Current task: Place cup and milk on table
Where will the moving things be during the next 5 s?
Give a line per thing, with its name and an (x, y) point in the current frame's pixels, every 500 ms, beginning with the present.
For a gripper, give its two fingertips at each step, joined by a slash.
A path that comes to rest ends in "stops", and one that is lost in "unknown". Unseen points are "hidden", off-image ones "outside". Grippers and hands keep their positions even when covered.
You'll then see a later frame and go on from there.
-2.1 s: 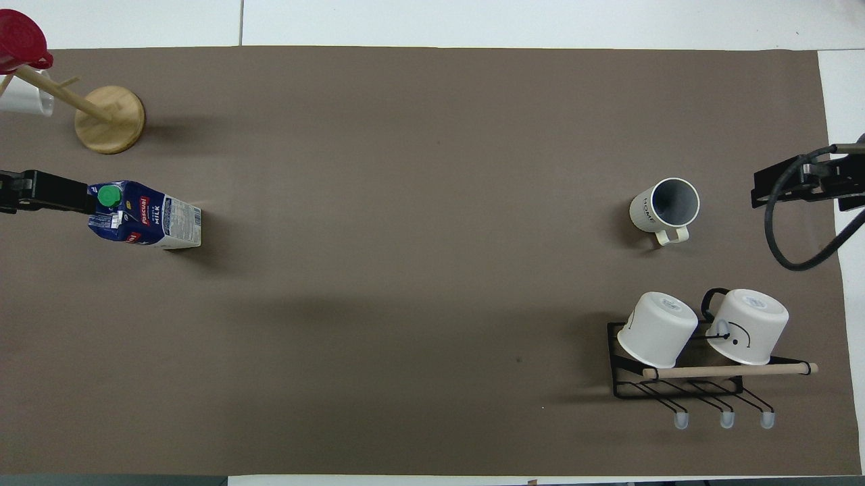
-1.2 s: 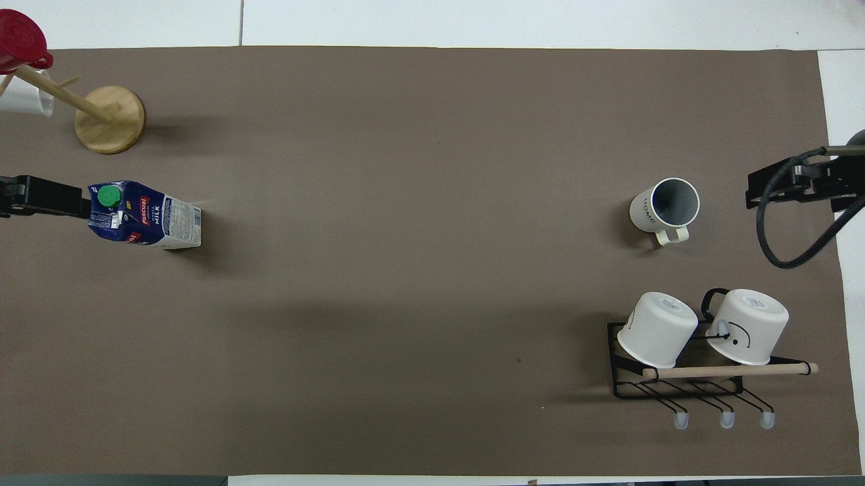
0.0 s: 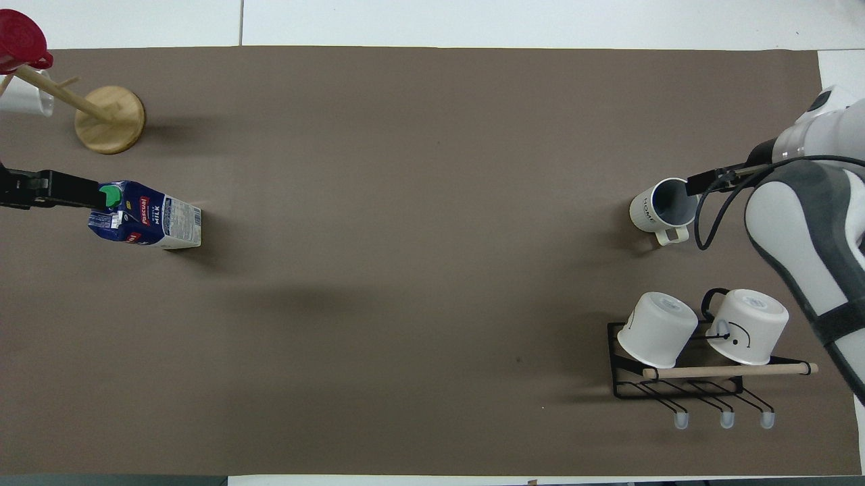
blue milk carton: (145, 216) (145, 216) (145, 216) (138, 212) (127, 205) (125, 202) (185, 198) (274, 200) (352, 208) (411, 207) (424, 205)
white mug with grey interior: (665, 208) (665, 208) (665, 208) (626, 196) (564, 178) (488, 186) (487, 198) (483, 204) stops
robot's left gripper: (96, 199)/(25, 200) (121, 192)/(60, 196) (147, 201)/(94, 204) (135, 201)/(109, 203) (111, 192)/(85, 194) (110, 190)/(83, 193) (175, 184)/(148, 187) (265, 186)/(239, 191) (352, 190)/(326, 195) (412, 190)/(388, 195) (429, 192)/(404, 195)
robot's right gripper: (741, 182)/(689, 190) (716, 187)/(668, 195) (696, 198)/(672, 202) (685, 188)/(683, 188) (611, 167)/(608, 168) (512, 185)/(510, 185) (513, 190)/(511, 191) (505, 197)/(502, 198) (524, 187)/(497, 193) (668, 168)/(604, 168) (808, 189)/(729, 179)

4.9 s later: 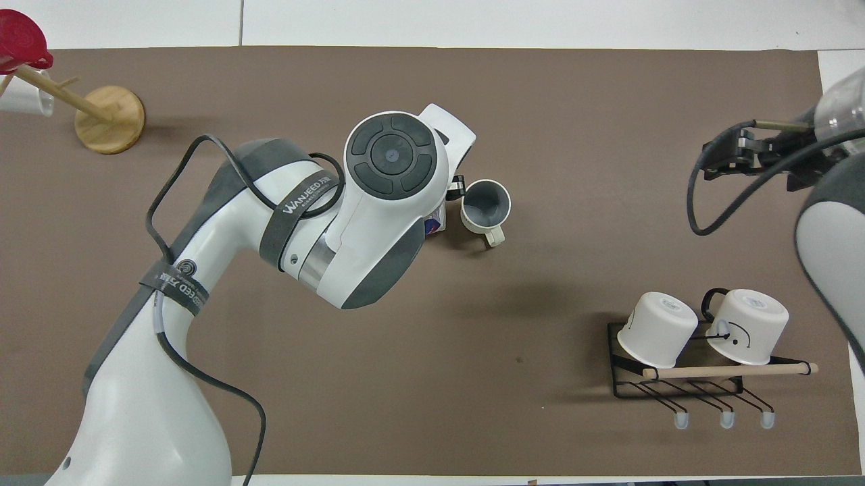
robot's left gripper: (428, 194)/(403, 198) (429, 192)/(405, 196) (444, 189)/(389, 197) (414, 175)/(352, 186) (271, 159)/(207, 169) (144, 172)/(76, 179) (84, 186)/(11, 193) (70, 194)/outside stops
robot's right gripper: (789, 181)/(711, 172) (863, 215)/(782, 202) (863, 207)/(782, 198) stops

